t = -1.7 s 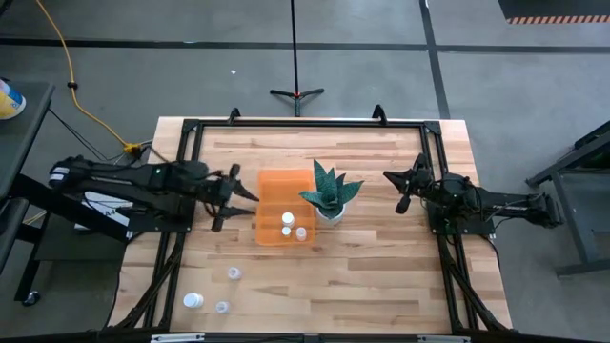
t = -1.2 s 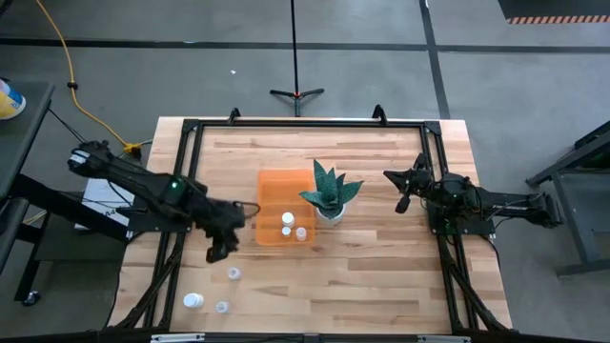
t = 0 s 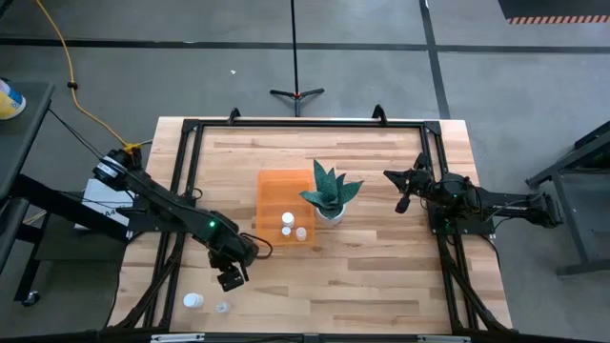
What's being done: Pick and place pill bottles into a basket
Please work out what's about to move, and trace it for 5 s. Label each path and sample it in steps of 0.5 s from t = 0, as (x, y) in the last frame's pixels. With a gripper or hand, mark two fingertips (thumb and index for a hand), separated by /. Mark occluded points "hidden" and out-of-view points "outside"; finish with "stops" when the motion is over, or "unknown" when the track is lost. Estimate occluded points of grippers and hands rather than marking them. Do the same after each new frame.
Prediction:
robot's left gripper: (225, 271)/(230, 285) (229, 270)/(230, 285) (236, 265)/(235, 280) (235, 264)/(235, 278) (236, 263)/(235, 285) (236, 261)/(236, 281) (237, 263)/(238, 280) (234, 267)/(235, 281) (236, 266)/(235, 278) (254, 239)/(252, 251) (272, 212)/(271, 225)

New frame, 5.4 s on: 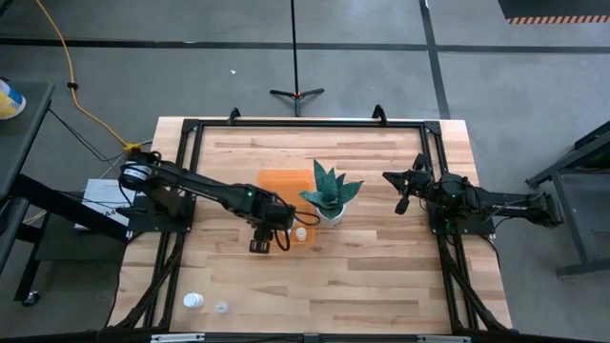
robot's left gripper: (273, 223)/(271, 235) (275, 224)/(273, 238) (269, 211)/(267, 232) (242, 236)/(250, 255) (223, 277)/(241, 291) (220, 306)/(242, 312) (217, 310)/(239, 315) (213, 303)/(235, 310) stops

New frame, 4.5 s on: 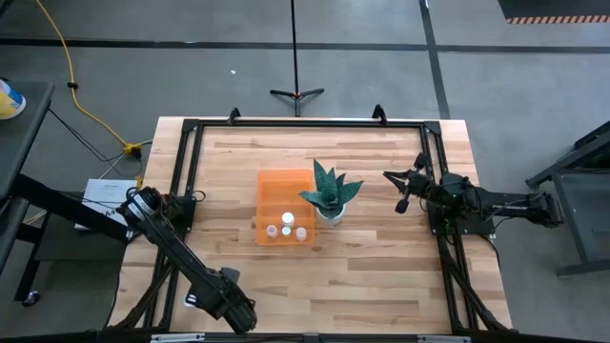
robot's left gripper: (211, 304)/(232, 311) (213, 305)/(234, 313) (218, 308)/(230, 314) (235, 279)/(245, 287) (260, 220)/(269, 229) (266, 195)/(274, 204) (269, 199)/(276, 208) (269, 200)/(276, 210) (259, 198)/(267, 210) (260, 217)/(269, 230) (208, 292)/(223, 298)

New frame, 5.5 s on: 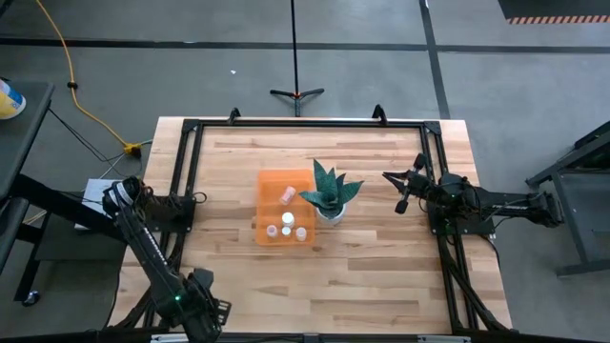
robot's left gripper: (193, 306)/(208, 311) (186, 308)/(202, 313) (188, 305)/(203, 310) (181, 296)/(206, 305) (182, 299)/(206, 308) (187, 302)/(204, 309) (203, 285)/(216, 293) (248, 225)/(258, 235) (267, 197)/(275, 207) stops

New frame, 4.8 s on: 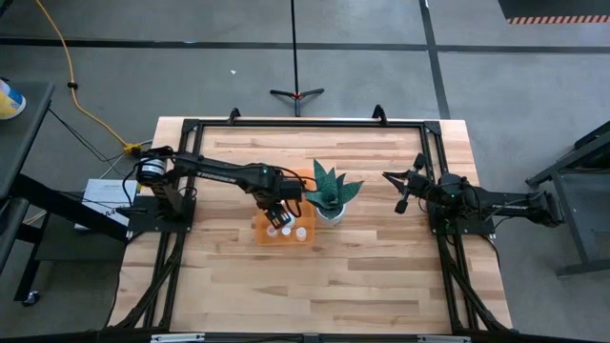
robot's left gripper: (268, 202)/(274, 212) (269, 195)/(275, 206) (282, 195)/(286, 209) (280, 185)/(281, 191) (256, 193)/(256, 195) (246, 195)/(246, 197) (246, 197)/(246, 199) (240, 195)/(240, 198) stops
robot's right gripper: (382, 174)/(383, 173) (382, 174)/(383, 173) (382, 174)/(383, 173) (382, 174)/(383, 174) (382, 176)/(382, 175) (379, 189)/(379, 189) (379, 190)/(379, 190) (380, 190)/(380, 190) (381, 195)/(381, 195) (379, 187)/(379, 186) (379, 187)/(379, 186)

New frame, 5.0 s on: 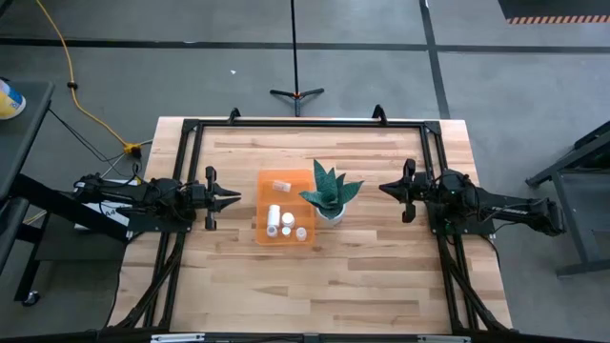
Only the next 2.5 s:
human hand: outside outside (5, 232)/(11, 263) (12, 228)/(7, 243) (8, 222)/(2, 236) (8, 224)/(2, 237)

